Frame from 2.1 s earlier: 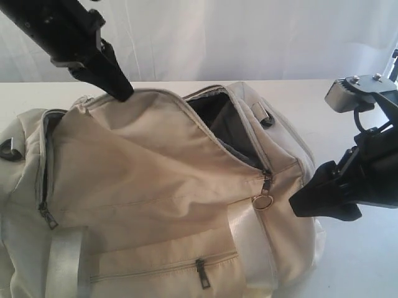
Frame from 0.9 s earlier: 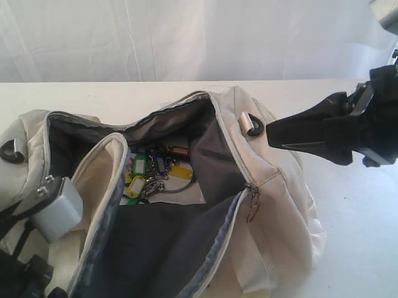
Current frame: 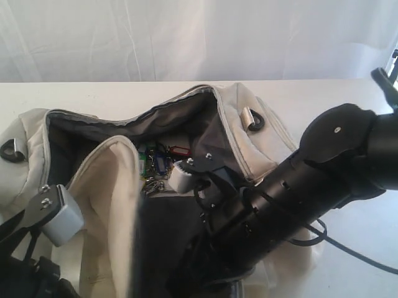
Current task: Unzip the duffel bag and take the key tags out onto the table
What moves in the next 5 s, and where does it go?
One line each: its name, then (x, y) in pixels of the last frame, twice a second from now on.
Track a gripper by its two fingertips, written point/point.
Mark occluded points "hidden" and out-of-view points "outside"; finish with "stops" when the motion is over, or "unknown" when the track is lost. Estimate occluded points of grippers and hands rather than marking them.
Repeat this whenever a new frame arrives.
robot's left gripper: outside (23, 151)/(65, 171) (85, 143)/(106, 173) (67, 225)/(69, 229) outside outside outside/(21, 264) (44, 203)/(73, 230) (75, 260)/(82, 271) (18, 267)/(20, 271) outside
robot's right gripper: (171, 294)/(178, 287) outside outside outside outside outside/(203, 297) outside (168, 255)/(176, 246) (175, 259)/(183, 250) (179, 167)/(188, 161) (157, 145)/(165, 140)

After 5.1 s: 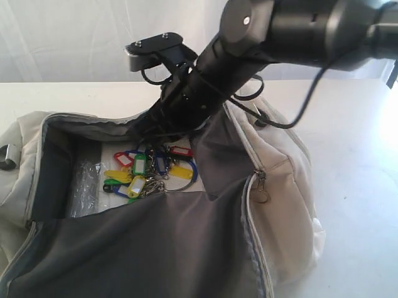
ring of colorful key tags: (150, 172) (150, 172) (149, 173) (141, 175) (135, 177) (141, 168) (145, 140) (147, 122) (182, 98) (274, 74) (325, 98)
robot's right gripper: (153, 143)/(161, 139) (161, 164)/(186, 150) (162, 164)/(187, 146) (161, 187)/(179, 166) (166, 183)/(175, 173) (163, 144)/(171, 135) (160, 112)/(169, 103) (158, 81)/(168, 72) (180, 57)/(191, 48) (316, 6)/outside (378, 42)/(394, 36)

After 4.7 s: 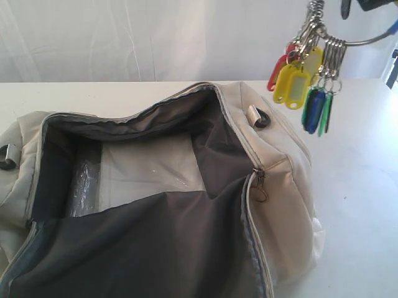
ring of colorful key tags: (321, 67) (328, 119) (334, 172) (337, 201) (339, 201) (343, 201) stops
robot's right gripper: (361, 2)/outside (377, 89)/(392, 86) (363, 160)/(377, 160) (346, 201)/(359, 202) (335, 198)/(368, 201) (372, 107)/(394, 108) (394, 90)/(394, 90) stops

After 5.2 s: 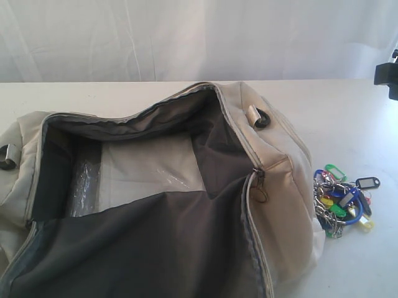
robot's right gripper: (393, 90)/(393, 90) (393, 90)/(393, 90) (393, 89)/(393, 89) (393, 89)/(393, 89) (393, 89)/(393, 89) (393, 89)/(393, 89) (388, 97)/(388, 97) outside outside outside outside

